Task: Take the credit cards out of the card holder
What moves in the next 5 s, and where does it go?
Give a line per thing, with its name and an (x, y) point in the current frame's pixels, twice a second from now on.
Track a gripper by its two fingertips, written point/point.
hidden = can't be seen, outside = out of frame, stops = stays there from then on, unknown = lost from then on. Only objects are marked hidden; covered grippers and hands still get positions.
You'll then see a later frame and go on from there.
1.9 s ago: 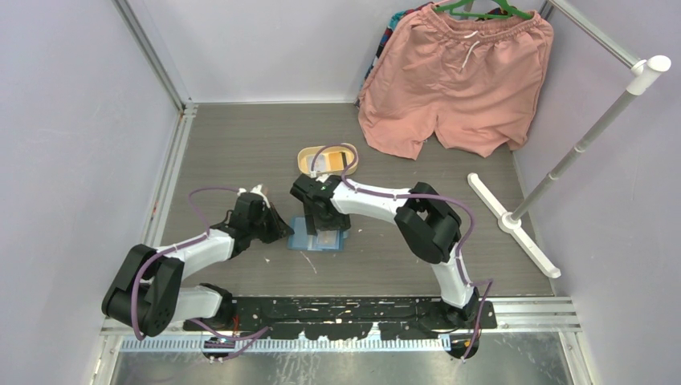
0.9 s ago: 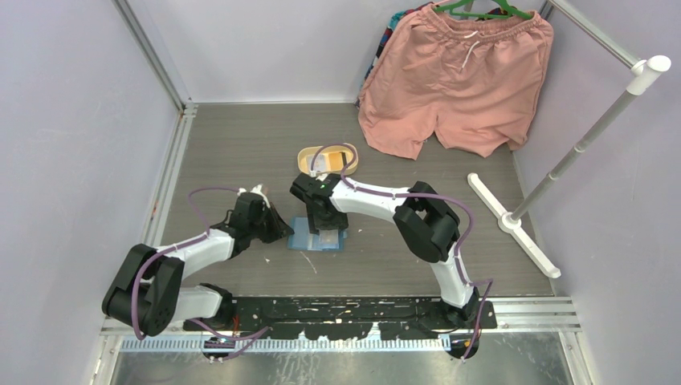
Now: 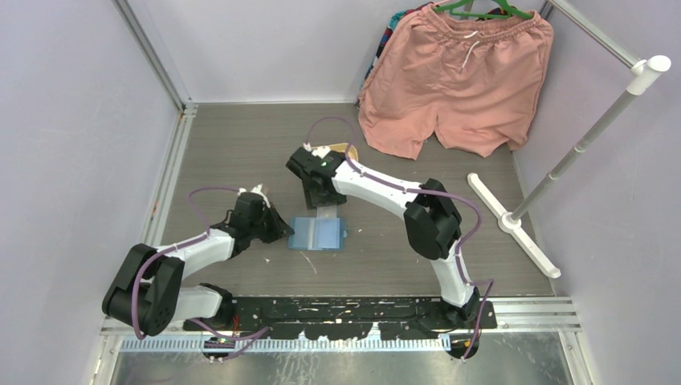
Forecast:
silver credit card: (327, 207) (322, 167) (319, 163) (317, 162) (315, 164) (316, 165) (316, 165) (316, 165) (316, 165) (315, 165) hidden
robot's right gripper: (319, 206)/(338, 203) (315, 165)/(333, 163) (310, 150)/(328, 148) (310, 159)/(327, 157) (307, 163)/(324, 160) (307, 168)/(323, 165) (307, 168)/(323, 165) (302, 169)/(328, 164) (301, 157)/(328, 153) (292, 174)/(320, 166) (288, 196)/(315, 188)

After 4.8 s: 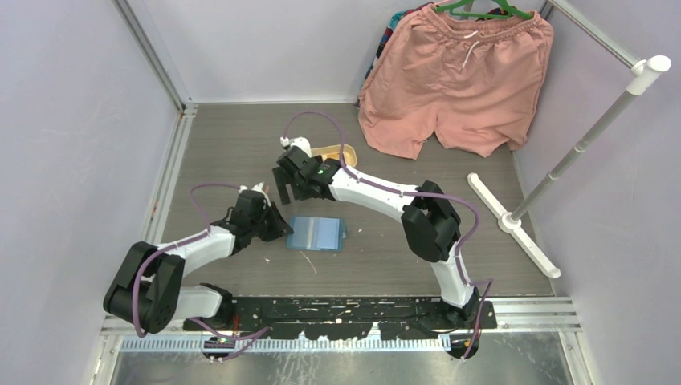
robot's right gripper: (288, 195)/(315, 187) (290, 199)/(318, 191) (293, 203)/(320, 196) (294, 205)/(321, 198) (294, 211)/(321, 203) (294, 226)/(320, 215) (298, 225)/(324, 214) (322, 227)/(348, 214) (335, 221)/(362, 208) (300, 205)/(323, 211) (298, 222)/(319, 230)

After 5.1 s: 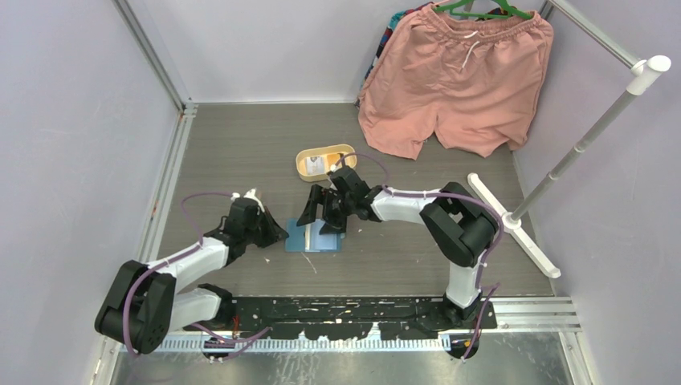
robot's right gripper: (298, 224)/(319, 232) (297, 223)/(313, 229) (299, 228)/(309, 232) (301, 232)/(310, 236) (302, 232)/(309, 236) (300, 233)/(306, 236) (302, 233)/(306, 235) (304, 231)/(306, 233) (305, 231)/(305, 231) (310, 230)/(310, 230) (317, 229)/(317, 229)

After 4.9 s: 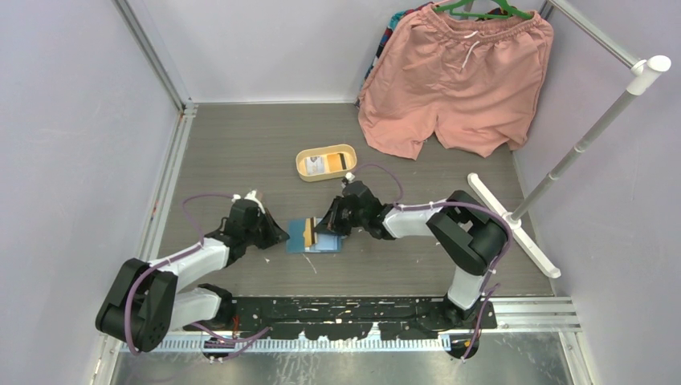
orange card with black stripe: (310, 232) (316, 209) (322, 173) (322, 135) (323, 139) (328, 150) (331, 160) stops
robot's right gripper: (316, 229)/(316, 229) (326, 213)/(326, 213) (330, 173)/(330, 173) (327, 128)/(327, 128) (326, 135)/(326, 135) (333, 145)/(333, 145) (337, 158)/(337, 158) stops

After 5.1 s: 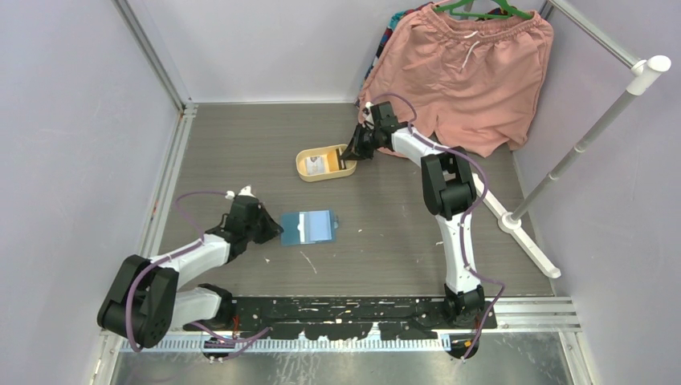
blue card holder: (308, 228) (308, 228) (307, 228) (307, 229) (307, 229) (308, 229) (308, 229) (311, 227) (317, 225) (331, 225) (336, 225)
robot's left gripper: (281, 229)/(281, 229) (281, 229)/(281, 229) (281, 230)/(281, 230) (280, 232)/(280, 232) (281, 228)/(282, 228) (281, 228)/(282, 228) (281, 228)/(282, 228) (281, 226)/(282, 226) (289, 214)/(289, 214) (312, 220)/(316, 219) (324, 218)/(337, 213)
robot's right gripper: (341, 158)/(341, 158) (344, 158)/(348, 159) (346, 150)/(355, 152) (343, 151)/(353, 152) (333, 223)/(346, 221) (337, 220)/(346, 219) (333, 218)/(340, 217) (342, 220)/(342, 220) (341, 220)/(342, 220) (340, 221)/(341, 221) (338, 226)/(339, 225)

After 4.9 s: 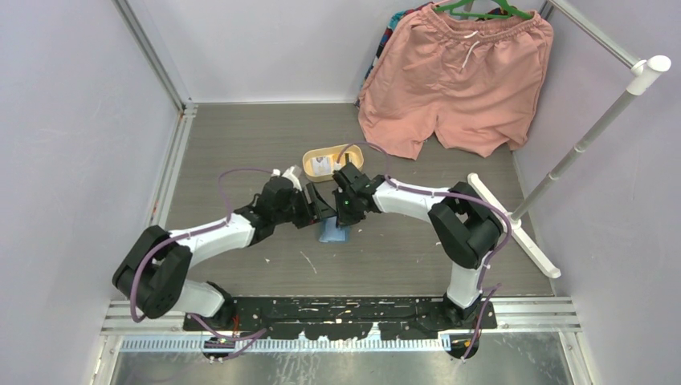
robot's left gripper: (323, 218)/(336, 213) (331, 217)/(345, 210) (337, 221)/(351, 215) (342, 207)/(355, 200) (342, 213)/(355, 206) (324, 162)/(338, 156) (289, 219)/(306, 214) (302, 219)/(317, 214) (320, 223)/(335, 221) (331, 229)/(345, 228) (336, 227)/(350, 226)
robot's right gripper: (338, 226)/(339, 225) (349, 225)/(350, 225) (354, 223)/(354, 223) (353, 224)/(353, 224) (361, 225)/(362, 225) (364, 227)/(364, 228) (370, 228)/(370, 228) (371, 230)/(371, 230) (371, 231)/(372, 231) (370, 228)/(371, 229) (359, 209)/(359, 209)

